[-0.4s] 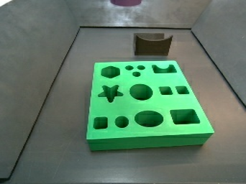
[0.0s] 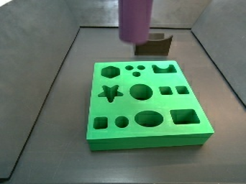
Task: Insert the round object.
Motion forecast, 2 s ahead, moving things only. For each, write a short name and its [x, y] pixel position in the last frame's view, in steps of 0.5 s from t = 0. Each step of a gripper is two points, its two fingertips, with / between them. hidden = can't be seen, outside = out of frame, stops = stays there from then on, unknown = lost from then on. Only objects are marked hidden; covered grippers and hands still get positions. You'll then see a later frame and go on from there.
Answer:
purple cylinder: [135, 10] [143, 39] [143, 58] [144, 76] [147, 89]
green shape board: [145, 105] [145, 105] [145, 105] [146, 106] [151, 108]
robot gripper: outside [127, 35]/[161, 37] [128, 54]/[160, 56] [130, 73]/[159, 75] [133, 88]/[161, 90]

